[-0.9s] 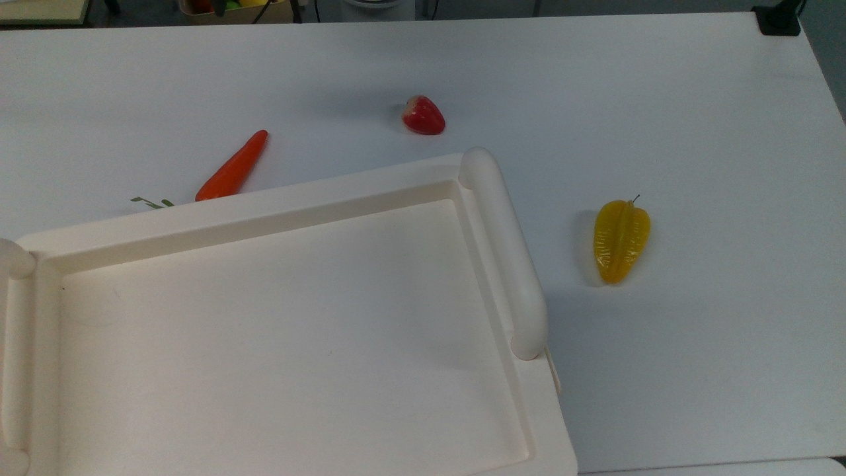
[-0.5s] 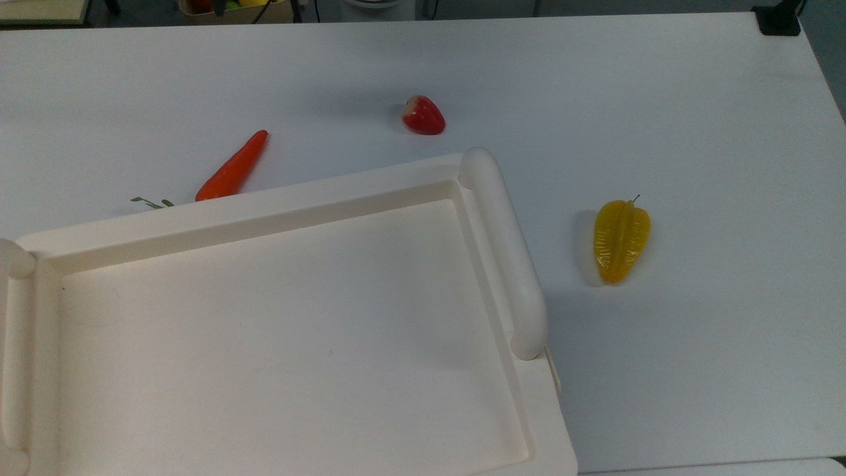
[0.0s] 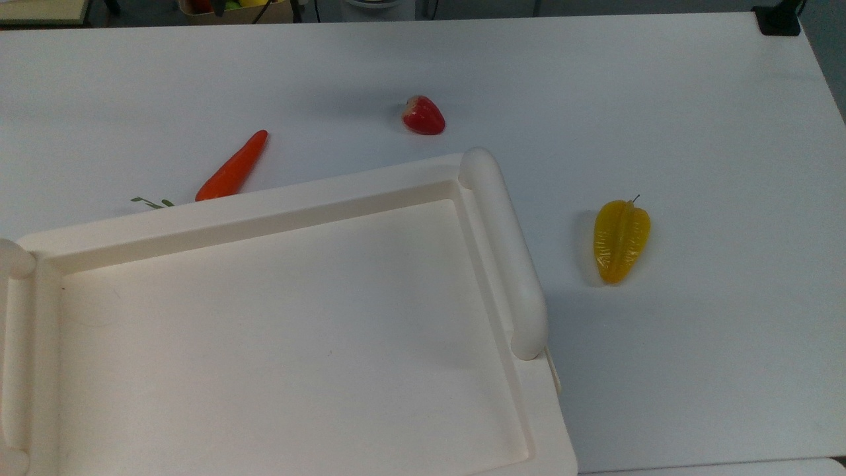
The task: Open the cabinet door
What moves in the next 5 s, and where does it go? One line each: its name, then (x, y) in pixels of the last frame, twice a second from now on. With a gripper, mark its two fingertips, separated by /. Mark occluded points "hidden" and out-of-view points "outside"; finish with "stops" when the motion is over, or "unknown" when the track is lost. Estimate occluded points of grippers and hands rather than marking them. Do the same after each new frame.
black Robotiq gripper: (218, 15)/(297, 21) (217, 15)/(296, 21) (211, 18)/(292, 24) (204, 24)/(287, 31) (204, 48)/(288, 52) (211, 86)/(301, 90) (270, 127)/(366, 125) (326, 166)/(424, 156) (359, 195)/(457, 181) (384, 206)/(443, 198) (400, 204)/(413, 202)

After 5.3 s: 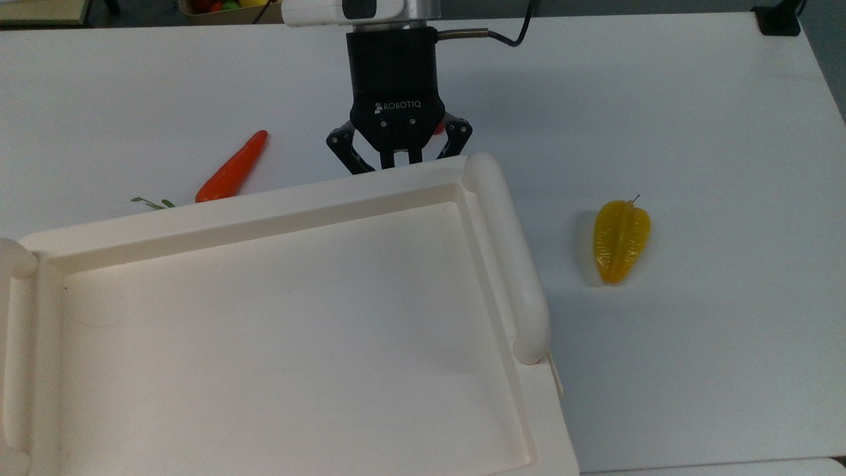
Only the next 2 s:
cream cabinet door: hidden hidden (251, 195) (197, 161) (145, 159)
black Robotiq gripper: (399, 204)/(412, 202) (385, 185)/(398, 183) (322, 132)/(355, 128) (210, 57)/(287, 48) outside

